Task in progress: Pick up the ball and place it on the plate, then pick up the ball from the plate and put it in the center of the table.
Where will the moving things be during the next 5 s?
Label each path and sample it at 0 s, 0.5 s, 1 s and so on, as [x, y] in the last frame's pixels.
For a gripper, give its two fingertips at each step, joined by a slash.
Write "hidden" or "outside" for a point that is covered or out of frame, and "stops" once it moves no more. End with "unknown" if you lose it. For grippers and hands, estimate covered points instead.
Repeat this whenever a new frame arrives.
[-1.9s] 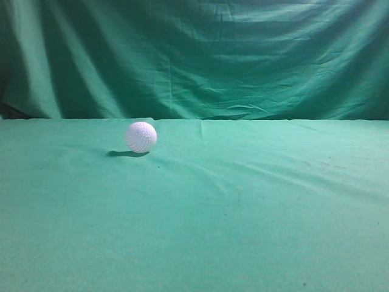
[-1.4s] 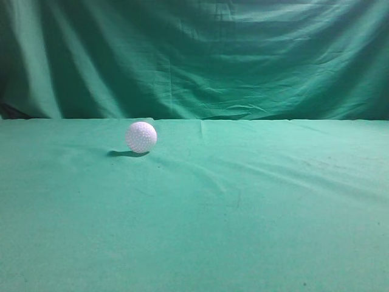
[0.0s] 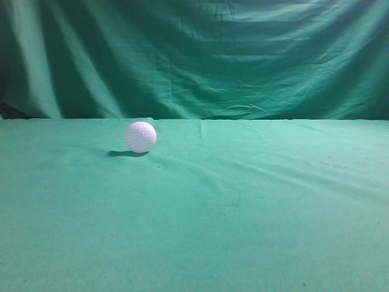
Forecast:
white dimpled ball: [140, 137] [140, 137] [140, 137] [140, 137] [139, 137] [127, 108] [98, 29] hidden hidden hidden hidden
left black gripper: outside [51, 41]/[61, 36] [130, 88]/[140, 85] [121, 119]/[161, 121] [126, 134]/[161, 136] [122, 114]/[146, 115] [93, 35]/[119, 35] outside outside outside outside

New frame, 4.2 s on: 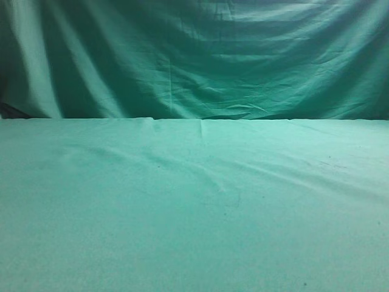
white dimpled ball: hidden hidden hidden hidden [61, 151] [165, 155] [231, 154] [236, 152] [239, 151] stops

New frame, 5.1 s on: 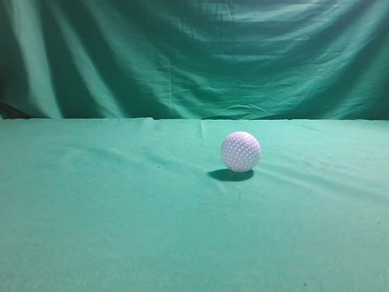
white dimpled ball: [241, 152] [241, 152] [241, 152] [226, 127] [211, 102] [187, 95] [151, 113] [114, 130] [116, 135] stops
right black gripper: outside [365, 26]/[382, 31] [269, 103]/[294, 103] [236, 100]/[265, 100] [204, 96]/[236, 97] [169, 103]/[204, 102] [129, 123]/[169, 119] [89, 143]/[133, 137] [102, 56]/[136, 57] outside outside

